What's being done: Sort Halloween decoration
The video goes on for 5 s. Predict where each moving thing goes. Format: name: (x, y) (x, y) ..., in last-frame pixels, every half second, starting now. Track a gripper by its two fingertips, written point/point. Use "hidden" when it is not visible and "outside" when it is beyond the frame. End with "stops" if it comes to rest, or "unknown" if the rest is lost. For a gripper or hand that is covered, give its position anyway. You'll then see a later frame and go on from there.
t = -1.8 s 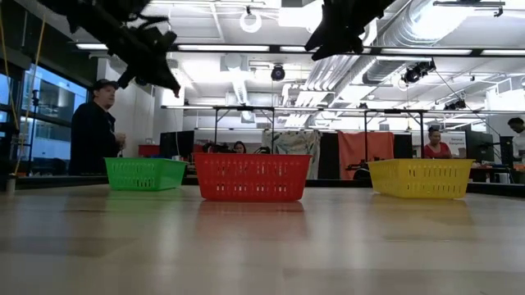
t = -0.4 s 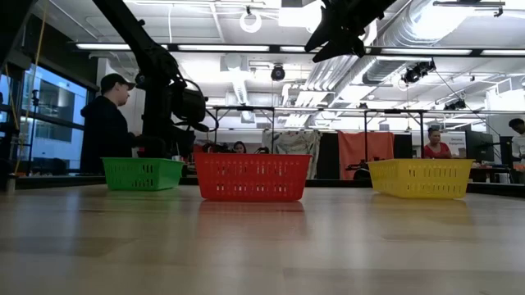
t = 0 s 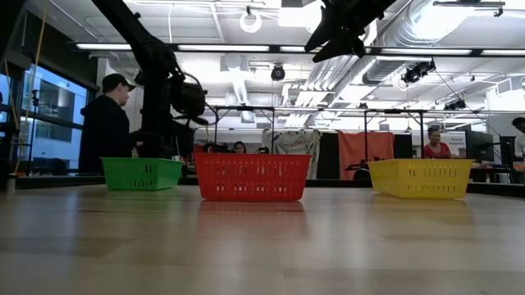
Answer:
robot's left gripper: (153, 175)/(151, 176) (191, 106)/(196, 99) (208, 35)/(208, 20) (210, 25)/(208, 10) (210, 31)/(210, 17) (210, 31)/(210, 18) (210, 31)/(210, 18) (210, 30)/(210, 16) (210, 25)/(210, 11) (209, 28)/(211, 15) (209, 29)/(211, 16)
robot's right gripper: (307, 52)/(314, 62) (307, 52)/(314, 62) (305, 44)/(309, 56) (297, 27)/(300, 41) (324, 36)/(327, 56) (523, 10)/(516, 44) outside outside outside outside outside

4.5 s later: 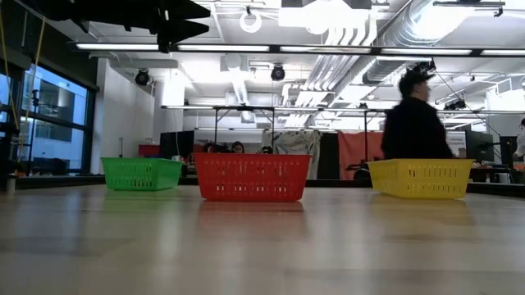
small Halloween decoration: hidden hidden hidden (301, 60) (269, 11) (263, 8) (242, 8) stops
robot's left gripper: (209, 28)/(211, 15) (209, 29)/(211, 16) (209, 28)/(211, 15) (209, 28)/(211, 14) (216, 12)/outside (223, 27)/(221, 10) (251, 20)/(249, 6) (252, 18)/(250, 7) (251, 16)/(250, 9) (250, 16)/(250, 15) (250, 18)/(249, 18)
robot's right gripper: outside outside outside (281, 48)/(281, 49) (271, 8)/(271, 9) (271, 7)/(271, 8) (244, 9)/(244, 9) (242, 6)/(242, 6) (243, 9)/(243, 10) (243, 6)/(243, 10) (243, 10)/(244, 15)

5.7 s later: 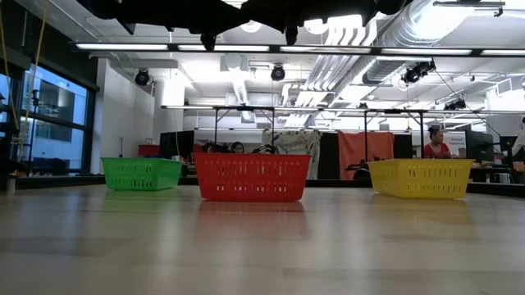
small Halloween decoration: (242, 11) (242, 12) (246, 29) (244, 36) (241, 43) stops
robot's left gripper: (249, 18)/(249, 18) (248, 21)/(248, 18) (236, 23)/(236, 15) (242, 20)/(241, 9) (246, 27)/(245, 17) (243, 36)/(242, 27) (246, 39)/(245, 34) (245, 41)/(245, 38) (242, 33)/(242, 29) (245, 34)/(245, 27) (248, 41)/(248, 36)
robot's right gripper: (243, 10)/(244, 15) (244, 13)/(244, 13) (250, 31)/(250, 31) (250, 32)/(250, 32) (242, 45)/(242, 45) (241, 44)/(241, 44) (241, 44)/(241, 44) (243, 48)/(243, 48) (247, 55)/(247, 55) (244, 48)/(244, 48) (243, 48)/(244, 48)

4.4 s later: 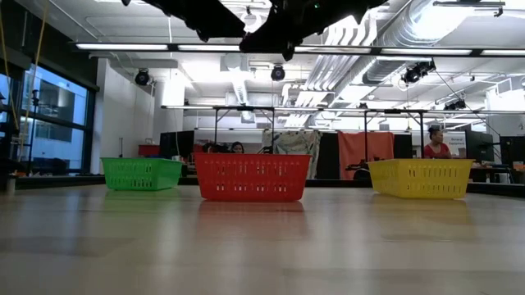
small Halloween decoration: (241, 47) (242, 45) (243, 44) (230, 49) (210, 62) (195, 95) (180, 128) (167, 154) hidden hidden hidden
robot's left gripper: (245, 35)/(244, 29) (247, 39)/(247, 34) (248, 40)/(248, 37) (247, 40)/(247, 40) (199, 47)/(199, 47) (175, 41)/(176, 41) (167, 97)/(167, 97) (165, 156)/(165, 156) (160, 179)/(160, 179) (163, 169)/(163, 170) (187, 101)/(191, 97)
robot's right gripper: (244, 49)/(244, 49) (243, 48)/(243, 48) (243, 48)/(243, 48) (244, 44)/(245, 48) (290, 35)/(294, 46) (301, 13)/(305, 25) (302, 18)/(307, 28) (302, 18)/(307, 28) (302, 18)/(307, 29) (302, 18)/(307, 29) (304, 22)/(309, 31)

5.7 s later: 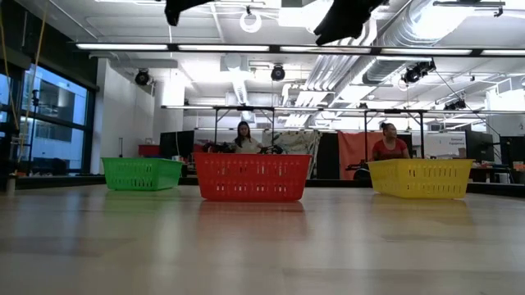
robot's left gripper: outside outside (187, 72)/(195, 69) (153, 138)/(165, 137) (128, 163)/(141, 164) (119, 179)/(133, 179) (126, 180)/(139, 179) (127, 179)/(131, 179) (132, 174)/(132, 174) (161, 129)/(161, 129) (201, 18)/(201, 18)
robot's right gripper: (316, 35)/(318, 45) (314, 33)/(317, 43) (314, 33)/(316, 43) (313, 32)/(317, 43) (321, 40)/(323, 50) (320, 43)/(322, 53) (320, 43)/(322, 53) (321, 44)/(324, 54) (321, 44)/(324, 54) (321, 44)/(324, 54) (311, 33)/(314, 44)

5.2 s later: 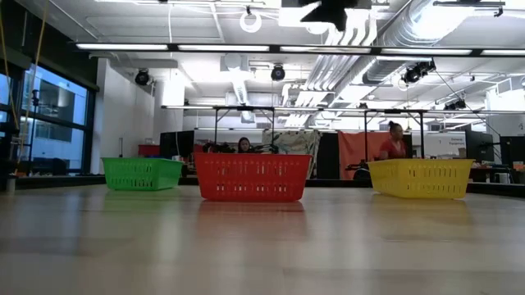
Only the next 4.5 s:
robot's left gripper: outside outside outside outside (168, 109)/(168, 109) (152, 156)/(152, 156) (147, 168)/(147, 168) (140, 180)/(140, 180) (136, 181)/(137, 181) (159, 133)/(165, 128)
robot's right gripper: (299, 5)/(300, 21) outside outside outside outside outside outside outside outside outside

